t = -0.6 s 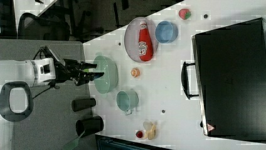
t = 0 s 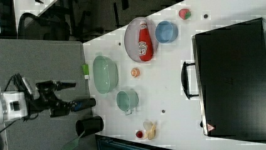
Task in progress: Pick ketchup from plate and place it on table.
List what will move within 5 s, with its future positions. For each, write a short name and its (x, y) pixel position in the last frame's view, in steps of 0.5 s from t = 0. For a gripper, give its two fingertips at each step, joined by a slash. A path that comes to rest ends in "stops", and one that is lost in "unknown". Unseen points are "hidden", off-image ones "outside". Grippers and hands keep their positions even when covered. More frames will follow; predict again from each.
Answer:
red ketchup bottle: (145, 43) (145, 43) (145, 43) (145, 43) (145, 43) (145, 42) (144, 39) (133, 39) (114, 41) (102, 47) (117, 66)
robot gripper: (76, 85)/(81, 104) (104, 76)/(105, 87) (131, 67)/(129, 70) (145, 59)/(141, 58) (149, 51)/(146, 50) (153, 43)/(150, 42) (153, 41)/(149, 40) (142, 42)/(139, 41) (124, 46)/(121, 45) (113, 52)/(109, 52) (128, 72)/(124, 71)

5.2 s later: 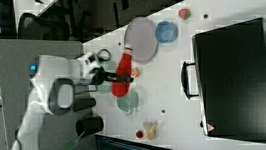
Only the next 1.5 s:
red ketchup bottle: (123, 74) (135, 77) (148, 80) (155, 82)
robot gripper: (133, 80)/(130, 79) (145, 83)/(142, 82) (157, 86)/(153, 85) (164, 88)/(160, 86)

